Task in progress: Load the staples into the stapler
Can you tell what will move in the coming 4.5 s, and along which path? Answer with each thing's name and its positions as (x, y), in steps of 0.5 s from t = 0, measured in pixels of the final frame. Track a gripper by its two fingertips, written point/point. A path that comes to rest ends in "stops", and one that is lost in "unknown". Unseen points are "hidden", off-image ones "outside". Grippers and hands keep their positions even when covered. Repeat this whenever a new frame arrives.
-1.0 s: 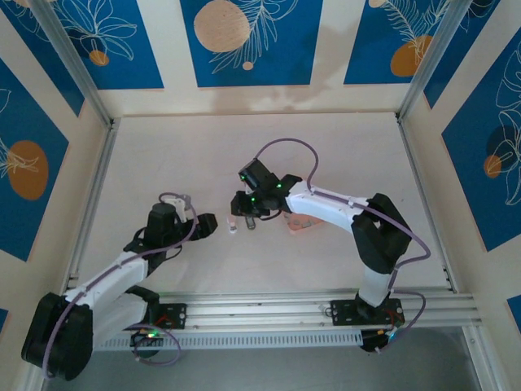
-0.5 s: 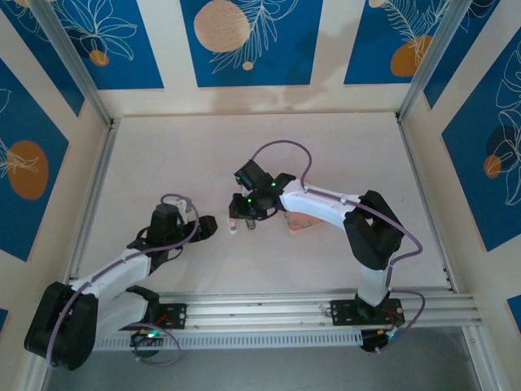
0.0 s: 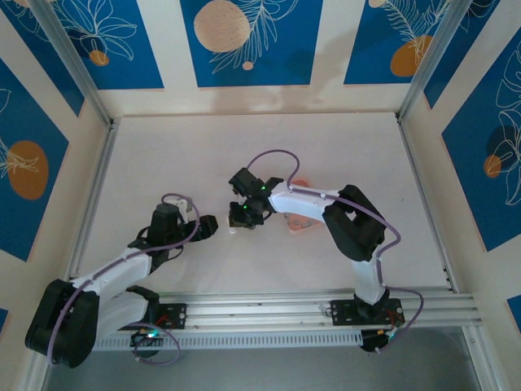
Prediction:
robot's left gripper: (198, 225)/(215, 221) (215, 201)/(232, 198) (252, 196)/(264, 197) (251, 209)/(263, 215) (218, 202)/(237, 206) (196, 198)/(221, 199) (141, 197)/(172, 194) (152, 198)/(181, 199) (148, 185)/(176, 184) (150, 186)/(178, 186)
robot's right gripper: (233, 226)/(235, 226) (238, 207)/(246, 208) (275, 211)/(283, 213) (272, 212)/(280, 214) (246, 209)/(252, 209) (248, 206)/(259, 207) (312, 178)/(339, 180) (328, 185)/(353, 186) (323, 180)/(348, 178) (327, 182)/(352, 181)

